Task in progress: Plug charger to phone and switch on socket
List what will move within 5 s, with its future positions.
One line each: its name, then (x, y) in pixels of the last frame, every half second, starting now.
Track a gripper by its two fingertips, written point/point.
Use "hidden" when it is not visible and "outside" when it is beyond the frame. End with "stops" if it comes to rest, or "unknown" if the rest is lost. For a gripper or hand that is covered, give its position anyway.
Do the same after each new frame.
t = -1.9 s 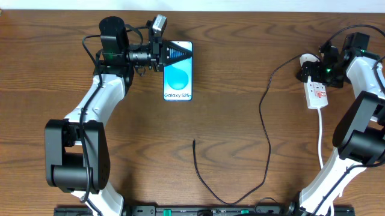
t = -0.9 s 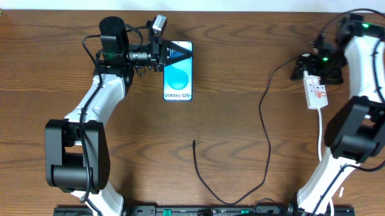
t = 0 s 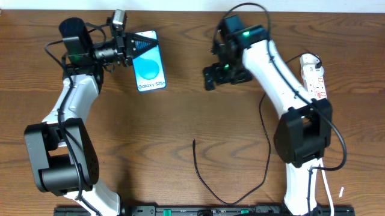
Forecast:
blue Galaxy smartphone: (148, 61) (137, 60) (135, 60) (134, 60) (131, 59) (128, 59) stops
robot's left gripper: (157, 45)/(157, 45) (143, 44)/(143, 43) (142, 44)/(142, 43) (142, 44)/(142, 43) (139, 43)/(139, 43) (134, 42)/(133, 42) stops
robot's right gripper: (203, 88)/(229, 83) (178, 119)/(204, 112) (168, 140)/(194, 132) (167, 140)/(191, 134) (175, 145)/(199, 141) (173, 151)/(195, 147) (176, 158)/(193, 156) (177, 160)/(191, 158) (178, 157)/(190, 157) (184, 153)/(184, 153) (184, 149)/(184, 149)

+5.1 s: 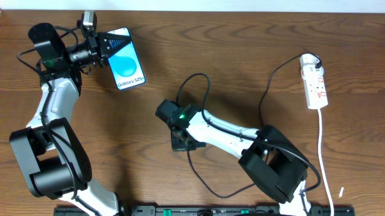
blue Galaxy smartphone: (126, 59) (118, 58) (115, 57) (115, 57) (120, 53) (122, 48) (120, 42) stops
black charger cable: (266, 142) (263, 139) (259, 138) (252, 135) (246, 130) (243, 127) (241, 125) (242, 124) (241, 123) stops
robot's left gripper: (131, 42)/(131, 41) (121, 40)/(120, 40) (119, 40)/(119, 39) (119, 40)/(119, 39) (125, 34)/(125, 34) (127, 31)/(127, 30) (123, 22)/(123, 22) stops
robot's right gripper: (184, 148)/(184, 148) (169, 136)/(169, 136) (156, 125)/(156, 125) (149, 118)/(149, 118) (143, 108)/(143, 108) (141, 104)/(141, 104) (145, 96)/(145, 96) (149, 90)/(149, 90) (148, 88)/(148, 88) (145, 89)/(145, 89) (146, 92)/(146, 91)

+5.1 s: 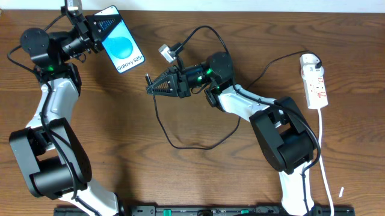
blue Galaxy smartphone: (119, 40) (125, 40) (130, 41) (134, 44) (135, 44) (135, 44) (136, 44) (139, 44) stops
robot's left gripper: (122, 21)/(122, 20) (125, 21)/(125, 21) (134, 23)/(134, 22) (140, 25)/(140, 25) (141, 27)/(141, 26) (141, 27)/(141, 26) (140, 26)/(140, 26) (145, 26)/(145, 26) (148, 26)/(148, 25) stops

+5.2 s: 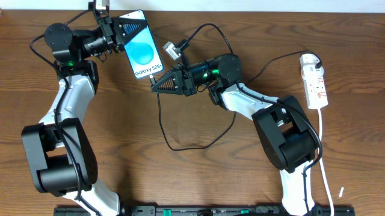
robot's left gripper: (148, 27)/(148, 27) (147, 28)/(147, 28) (147, 25)/(147, 25) (136, 22)/(136, 22) (140, 23)/(140, 23) (145, 25)/(145, 25) (145, 25)/(145, 25) (145, 26)/(145, 26) stops

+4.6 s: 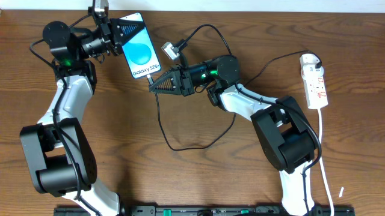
blue Galaxy smartphone: (139, 46) (139, 46) (138, 46) (137, 44) (137, 44) (137, 47) (131, 50) (122, 50) (122, 50) (122, 51) (125, 56)
robot's left gripper: (146, 29)/(146, 28) (146, 29)/(146, 28) (145, 28)/(144, 28) (143, 26)/(143, 26) (143, 27)/(143, 27) (144, 29)/(144, 29) (148, 36)/(148, 36) (129, 33)/(129, 33) (129, 33)/(129, 33) (129, 33)/(129, 33) (132, 42)/(132, 42)
robot's right gripper: (150, 90)/(150, 90) (150, 89)/(150, 89) (149, 89)/(149, 89) (148, 86)/(148, 86) (147, 86)/(147, 86) (147, 85)/(146, 85) (154, 79)/(148, 79) (161, 81)/(159, 83) (160, 88)/(169, 96) (177, 86)/(198, 89) (199, 73)/(226, 74)

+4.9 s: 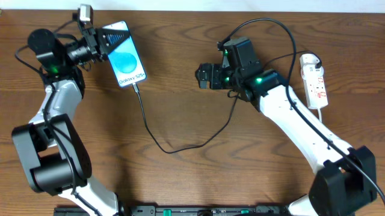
blue Galaxy smartphone: (124, 54) (129, 63) (133, 72) (137, 81) (139, 92) (138, 97) (137, 100) (136, 101) (135, 103) (136, 106) (138, 108)
black charger cable: (229, 121) (232, 124) (235, 127) (239, 130) (241, 133) (242, 134) (242, 134) (242, 135) (243, 136) (245, 137) (246, 138)
robot's left gripper: (130, 38)/(130, 37) (137, 59)/(137, 59) (137, 61)/(137, 61) (137, 70)/(137, 69) (136, 83)/(136, 82) (136, 86)/(136, 85) (134, 87)/(137, 82) (133, 89)/(138, 77) (130, 94)/(136, 80) (128, 100)/(135, 85) (127, 107)/(135, 90)
robot's right gripper: (195, 74)/(222, 74) (202, 75)/(230, 75) stops

